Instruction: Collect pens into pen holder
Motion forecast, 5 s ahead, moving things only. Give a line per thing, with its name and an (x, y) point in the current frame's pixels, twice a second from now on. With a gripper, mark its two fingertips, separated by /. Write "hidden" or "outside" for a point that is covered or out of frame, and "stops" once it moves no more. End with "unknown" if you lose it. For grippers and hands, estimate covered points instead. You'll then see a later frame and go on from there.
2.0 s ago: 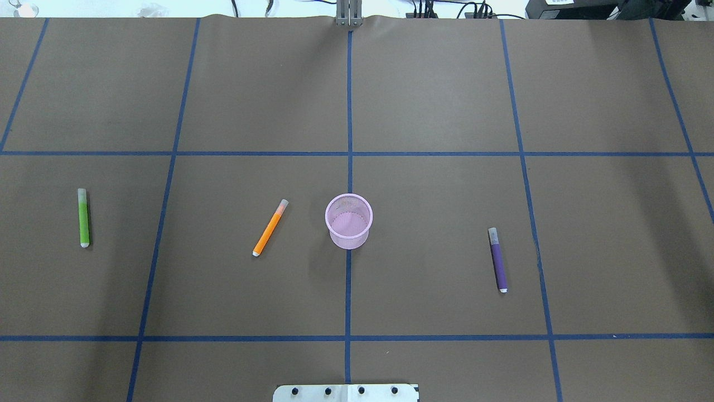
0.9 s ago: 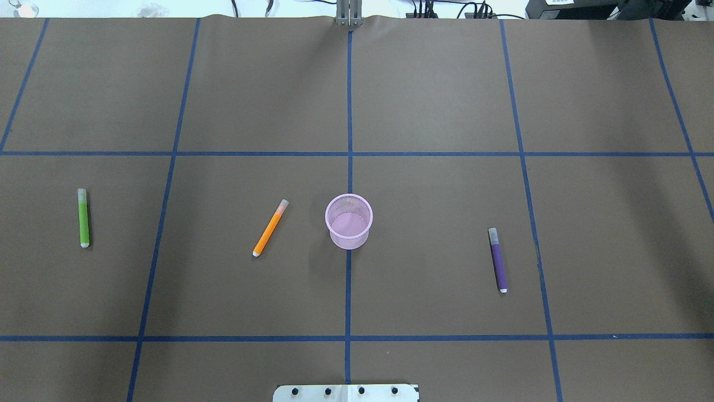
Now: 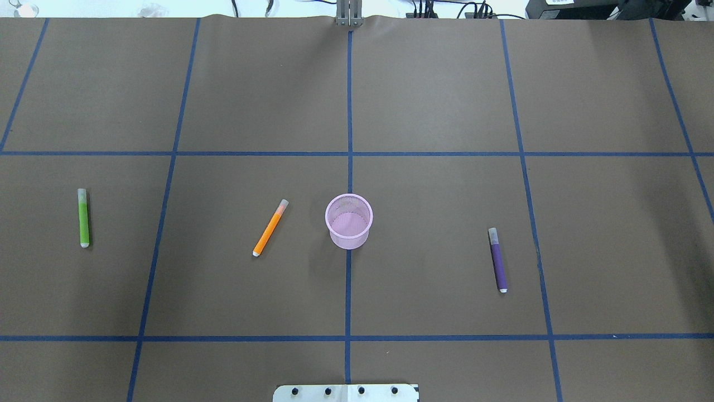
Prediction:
robot's right gripper: outside outside outside outside outside outside outside outside (638, 132)/(644, 130) (524, 116)/(528, 113) (424, 133)/(430, 130)

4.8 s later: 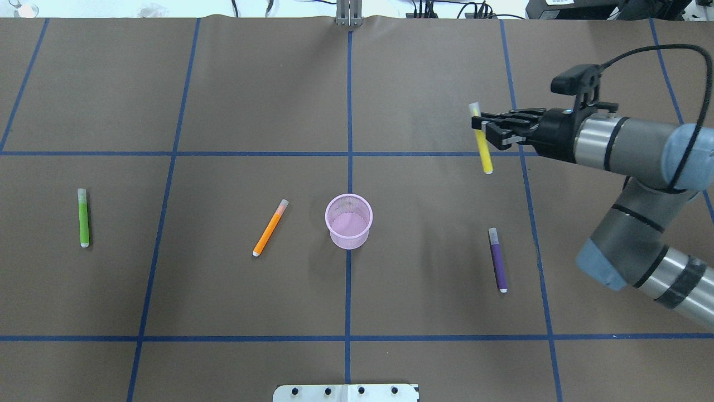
yellow pen: (481, 138) (400, 163) (352, 184) (340, 198) (343, 202) (349, 209) (354, 214) stops
robot's left gripper: outside outside outside outside outside outside outside outside (6, 185)/(50, 183) (48, 188)/(88, 187) (70, 196)/(99, 196)
robot's right gripper: (451, 125)/(456, 122) (380, 150)/(387, 146) (340, 166)/(347, 162) (331, 182)/(339, 179) (331, 184)/(342, 179) (323, 180)/(366, 163) (358, 139)/(402, 130) (446, 93)/(491, 92) (543, 61)/(589, 55) (592, 64)/(637, 55) (598, 65)/(643, 56)

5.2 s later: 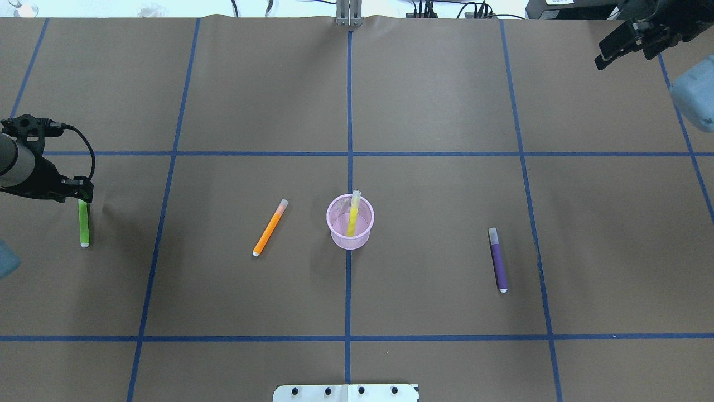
green pen: (84, 218) (84, 218) (84, 218) (81, 219) (78, 220) (79, 219) (93, 207) (140, 168) (223, 126) (317, 157) (348, 189)
robot's left gripper: (76, 199)/(101, 199) (81, 202)/(103, 203) (84, 205)/(101, 205) (87, 206)/(98, 206) (88, 206)/(97, 207) (89, 206)/(98, 207) (97, 202)/(104, 202) (152, 148)/(159, 149) (232, 107)/(238, 109) (324, 141)/(330, 145) (355, 177)/(361, 182)

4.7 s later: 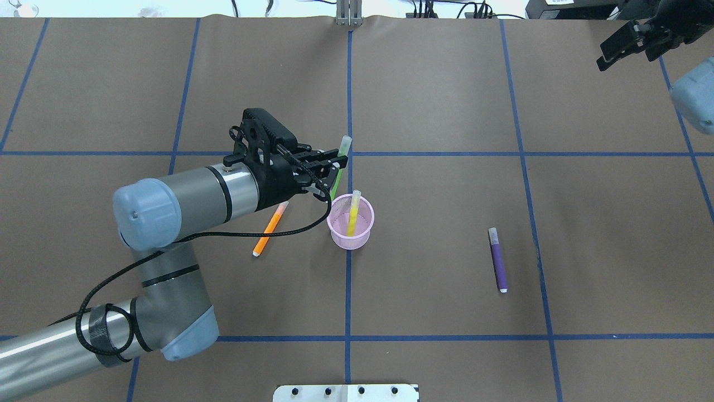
green pen: (339, 171) (351, 200) (348, 213) stops
robot's left gripper: (344, 158)/(349, 163) (358, 182)/(365, 188) (354, 175)/(378, 195) (320, 155)/(352, 183) (221, 119)/(254, 141) (109, 113)/(143, 135) (73, 112)/(108, 136) stops
robot's right gripper: (601, 67)/(646, 57) (601, 67)/(646, 58) (601, 67)/(646, 58) (591, 67)/(637, 62) (551, 90)/(598, 88) (508, 146)/(557, 146) (497, 206)/(542, 205) (480, 246)/(522, 244) (485, 253)/(512, 252) (488, 254)/(509, 253) (491, 252)/(498, 251)

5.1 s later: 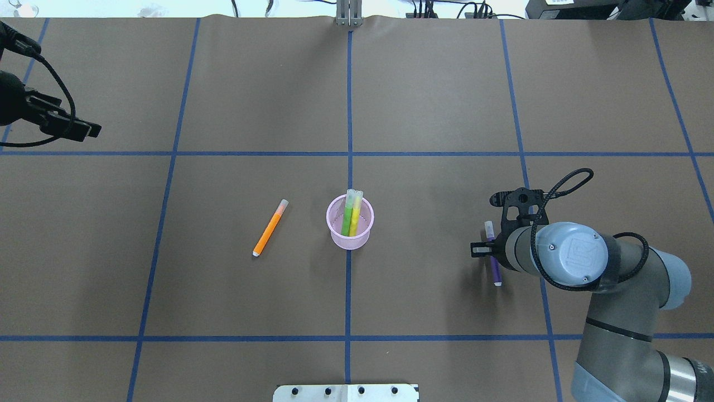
purple pen: (493, 254) (457, 199) (415, 180) (382, 177) (365, 186) hidden (356, 214) stops
robot's left gripper: (72, 110)/(109, 135) (78, 111)/(114, 135) (80, 113)/(115, 137) (80, 115)/(115, 139) (80, 116)/(115, 139) (81, 116)/(116, 139) (101, 132)/(137, 151) (182, 170)/(217, 182) (244, 193)/(279, 204) (271, 198)/(298, 207) (272, 201)/(293, 208)
robot's right gripper: (488, 247)/(496, 247) (454, 192)/(462, 192) (406, 166)/(414, 167) (372, 170)/(380, 172) (360, 183)/(368, 184) (350, 185)/(378, 190) (348, 171)/(393, 181) (400, 130)/(444, 138) (485, 97)/(530, 96) (524, 91)/(569, 87) (528, 92)/(573, 88)

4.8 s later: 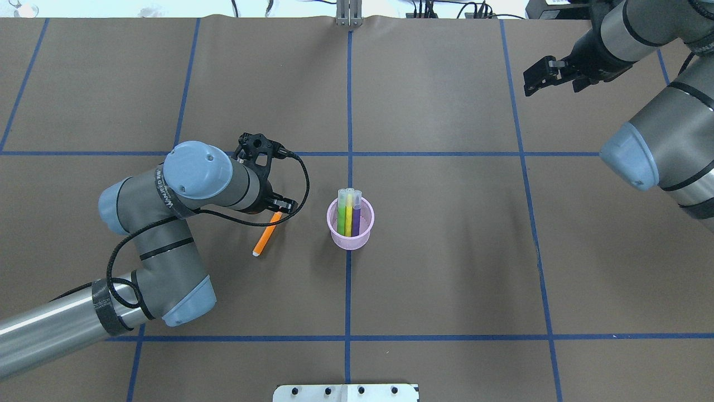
orange pen: (270, 228) (270, 228) (270, 228) (270, 228) (275, 222) (301, 203) (331, 193) (350, 201) (359, 216) (363, 222) (363, 222)
robot's left gripper: (272, 200)/(294, 208) (273, 202)/(292, 209) (276, 205)/(292, 211) (278, 209)/(292, 214) (286, 204)/(292, 206) (312, 176)/(319, 179) (349, 168)/(355, 172) (357, 182)/(363, 187) (365, 179)/(375, 187) (348, 172)/(378, 196) (277, 150)/(307, 170)
robot's right gripper: (527, 92)/(572, 88) (529, 93)/(573, 88) (529, 93)/(574, 89) (529, 94)/(574, 90) (529, 94)/(574, 90) (529, 93)/(573, 89) (529, 92)/(573, 88) (529, 92)/(574, 87) (529, 92)/(574, 87) (536, 86)/(581, 82) (592, 75)/(636, 68)

